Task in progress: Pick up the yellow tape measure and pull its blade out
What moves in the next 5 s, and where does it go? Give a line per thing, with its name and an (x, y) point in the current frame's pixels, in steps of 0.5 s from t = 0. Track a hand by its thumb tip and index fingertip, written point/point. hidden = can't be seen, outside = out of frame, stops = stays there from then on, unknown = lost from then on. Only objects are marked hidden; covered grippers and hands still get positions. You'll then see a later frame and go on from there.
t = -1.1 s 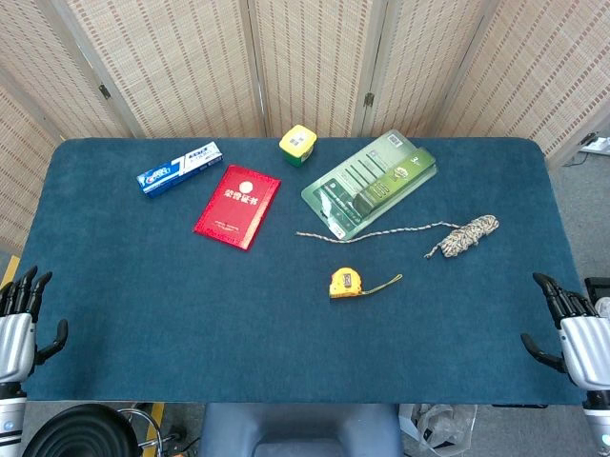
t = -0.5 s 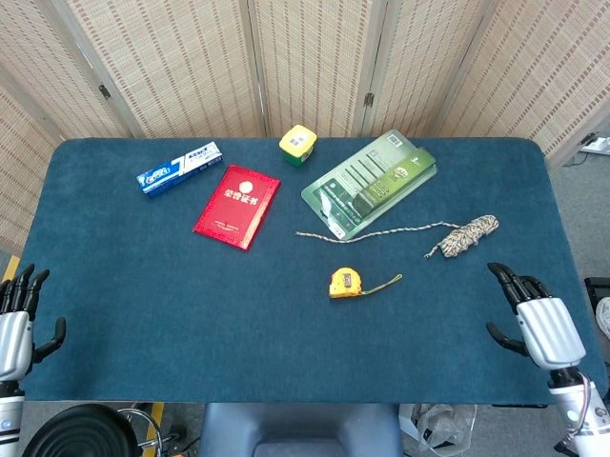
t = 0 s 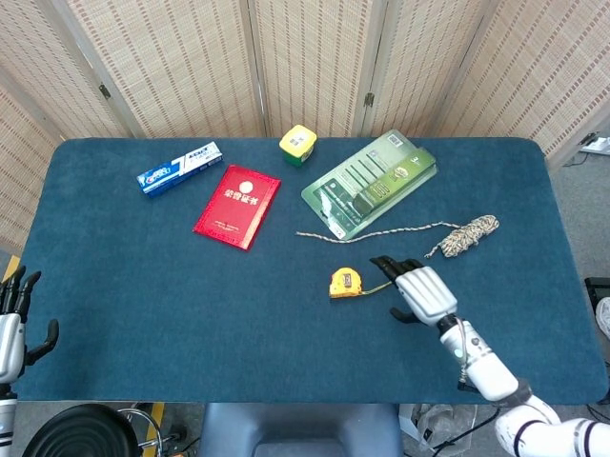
yellow tape measure: (346, 284) (346, 284) (346, 284) (339, 278) (317, 267) (292, 262) (270, 261) (263, 259) (260, 256) stops
left robot hand: (53, 321)/(40, 272) (49, 321)/(34, 273) (48, 320)/(32, 272) (64, 308)/(51, 259) (124, 284)/(116, 232) (181, 274)/(177, 221) (223, 273)/(218, 222) (240, 270)/(232, 220) (242, 266)/(232, 219) stops
right robot hand: (392, 310)/(372, 260) (365, 300)/(343, 259) (357, 299)/(338, 264) (348, 293)/(331, 260) (327, 284)/(310, 249) (302, 280)/(285, 243) (279, 279)/(262, 242) (271, 278)/(257, 240) (269, 276)/(257, 237) stops

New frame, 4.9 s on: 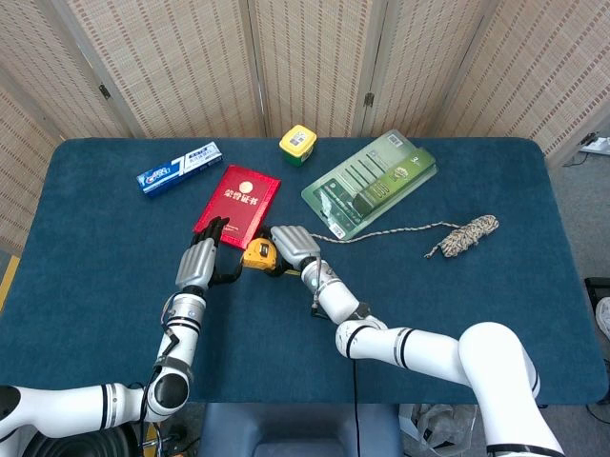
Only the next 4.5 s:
yellow tape measure: (259, 254) (260, 255) (258, 256) (262, 257) (265, 256) (269, 255) (280, 252) (302, 247) (332, 243) (355, 239)
left robot hand: (240, 265)/(229, 219) (242, 265)/(232, 222) (244, 267)/(233, 223) (241, 263)/(228, 220) (233, 257)/(225, 227) (227, 254)/(228, 247) (216, 250)/(216, 245) (196, 246)/(195, 242) (173, 242)/(173, 236) (157, 240)/(157, 234)
right robot hand: (268, 273)/(256, 234) (268, 274)/(256, 235) (267, 275)/(256, 236) (270, 275)/(259, 236) (274, 274)/(262, 236) (278, 273)/(264, 234) (290, 270)/(276, 231) (313, 266)/(298, 227) (341, 262)/(327, 223) (364, 260)/(349, 219)

